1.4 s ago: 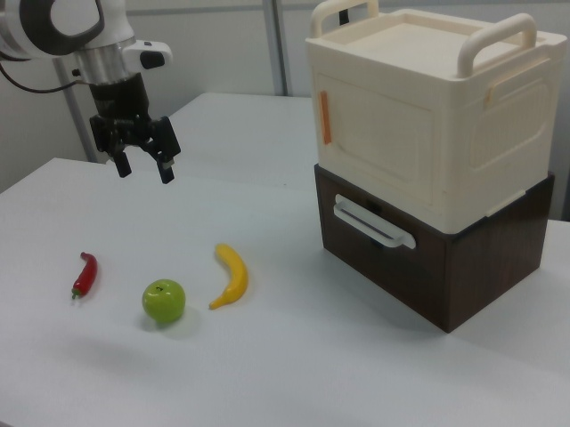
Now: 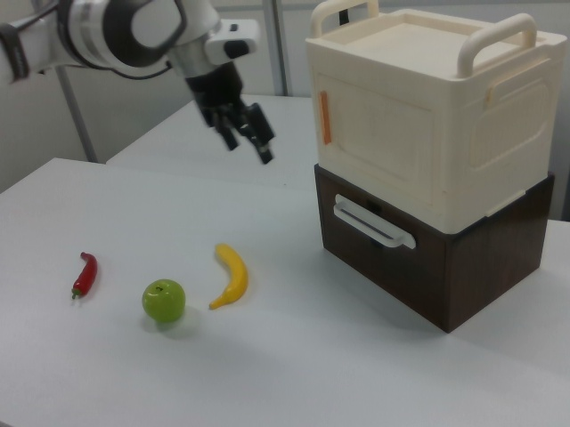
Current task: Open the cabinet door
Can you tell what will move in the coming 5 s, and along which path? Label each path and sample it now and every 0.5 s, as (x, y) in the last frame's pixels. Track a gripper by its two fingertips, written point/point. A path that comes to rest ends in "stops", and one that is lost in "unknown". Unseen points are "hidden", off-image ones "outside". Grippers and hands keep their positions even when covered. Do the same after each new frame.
cream cabinet door with copper handle: (371, 140) (371, 140) (371, 140) (371, 140) (371, 140) (371, 140) (368, 142) (364, 144) (360, 147) (359, 148) (352, 152)
gripper: (268, 160)/(237, 148) (323, 142)/(296, 127) (336, 125)/(309, 110) (338, 123)/(318, 114) (332, 124)/(324, 121) (328, 123)/(324, 121) (315, 128)/(311, 126) (305, 121)/(282, 109) (301, 86)/(275, 73) (312, 79)/(284, 65) (320, 90)/(292, 76)

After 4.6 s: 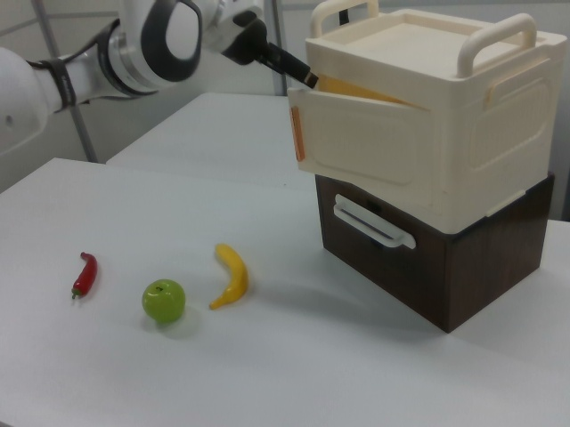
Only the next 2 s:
cream cabinet door with copper handle: (359, 148) (351, 152) (348, 160) (349, 172) (349, 180)
gripper: (315, 82)/(286, 68) (320, 94)/(293, 80) (313, 116)/(284, 107) (281, 150)/(248, 144) (206, 179)/(171, 173)

